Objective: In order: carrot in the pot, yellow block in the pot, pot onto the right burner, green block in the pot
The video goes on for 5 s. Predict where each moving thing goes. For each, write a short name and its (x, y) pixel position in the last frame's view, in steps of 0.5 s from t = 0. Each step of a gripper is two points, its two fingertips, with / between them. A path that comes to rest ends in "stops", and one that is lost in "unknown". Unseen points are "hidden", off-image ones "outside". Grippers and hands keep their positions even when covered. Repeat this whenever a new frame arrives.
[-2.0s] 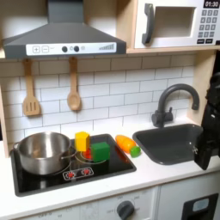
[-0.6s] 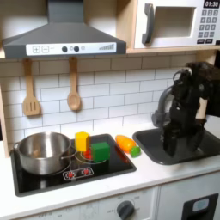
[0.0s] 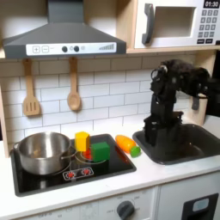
orange toy carrot: (128, 145) (128, 145) (128, 145) (128, 145) (128, 146) (128, 146) (128, 137) (121, 129) (103, 126) (85, 125) (72, 129)
gripper: (152, 143)/(168, 137) (141, 141)/(156, 136) (132, 140)/(146, 135) (125, 145)/(139, 140) (121, 150)/(134, 145) (119, 151)/(129, 148) (120, 141)/(130, 137) (111, 134)/(121, 130) (93, 127)/(104, 123) (73, 131)/(84, 126) (62, 138)/(73, 133)

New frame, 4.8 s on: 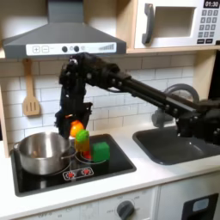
orange toy carrot: (76, 128) (67, 132) (55, 136) (52, 141) (49, 148) (46, 156) stops
gripper: (65, 135)/(76, 129) (56, 139)/(68, 134) (45, 143)/(56, 137) (42, 148)/(53, 143) (40, 148)/(51, 143) (36, 149)/(52, 141) (39, 145)/(55, 137) (54, 132)/(70, 126) (63, 132)/(79, 126) (74, 129)/(90, 123) (80, 128)/(96, 122)

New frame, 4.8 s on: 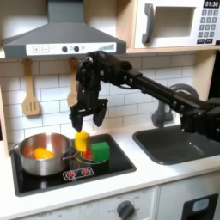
gripper: (79, 128)/(95, 123) (84, 125)/(100, 120) (84, 125)/(100, 120) (82, 126)/(98, 122) (81, 133)/(97, 128) (79, 138)/(94, 134) (77, 141)/(92, 137) (76, 141)/(91, 136) (74, 142)/(89, 137) stops

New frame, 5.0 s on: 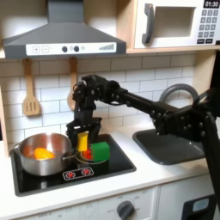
yellow block: (82, 141) (82, 141) (82, 141) (83, 142) (85, 142) (89, 140) (83, 131) (78, 122) (72, 118) (59, 122) (50, 125)
gripper: (73, 143)/(88, 139) (74, 145)/(89, 140) (74, 145)/(89, 141) (76, 144)/(86, 141) (81, 145)/(91, 142) (86, 141)/(96, 138) (78, 131)/(88, 127) (71, 127)/(81, 123) (67, 121)/(77, 117) (55, 123)/(65, 119) (42, 129)/(53, 124)

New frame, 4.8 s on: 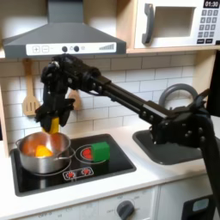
orange toy carrot: (45, 154) (45, 154) (45, 154) (45, 154) (45, 155) (50, 154) stops
yellow block: (51, 124) (48, 127) (44, 130) (42, 137) (40, 143) (36, 152) (35, 154) stops
gripper: (46, 127)/(57, 122) (41, 130)/(52, 126) (39, 134)/(50, 129) (37, 140)/(47, 135) (35, 145)/(46, 140) (33, 148)/(49, 141) (35, 145)/(52, 138) (45, 132)/(62, 125) (56, 136)/(72, 130) (59, 138)/(75, 132) (61, 140)/(77, 133)

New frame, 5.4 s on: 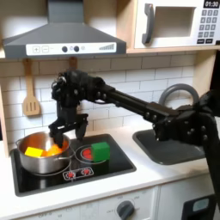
orange toy carrot: (52, 153) (49, 154) (46, 154) (46, 154) (51, 158) (53, 159) (54, 159) (60, 154) (67, 150) (75, 148) (81, 147)
yellow block: (35, 154) (33, 154) (30, 153) (30, 153) (35, 159) (37, 161) (38, 161) (45, 156) (52, 152) (60, 150) (66, 148)
steel pot: (44, 152) (43, 152) (42, 153) (42, 153) (46, 157) (48, 159) (48, 158) (54, 153) (62, 150) (70, 148) (76, 147)
green block: (100, 152) (100, 152) (100, 152) (100, 152) (100, 152) (100, 152) (100, 152) (100, 152) (100, 152) (101, 152) (106, 152)
gripper: (60, 144)/(76, 137) (59, 148)/(75, 141) (57, 154)/(74, 147) (62, 154)/(70, 150) (71, 153)/(72, 153) (73, 154)/(73, 154) (73, 153)/(74, 153) (80, 148)/(80, 148) (84, 146)/(85, 146) (95, 145)/(96, 145) (98, 144)/(99, 144)

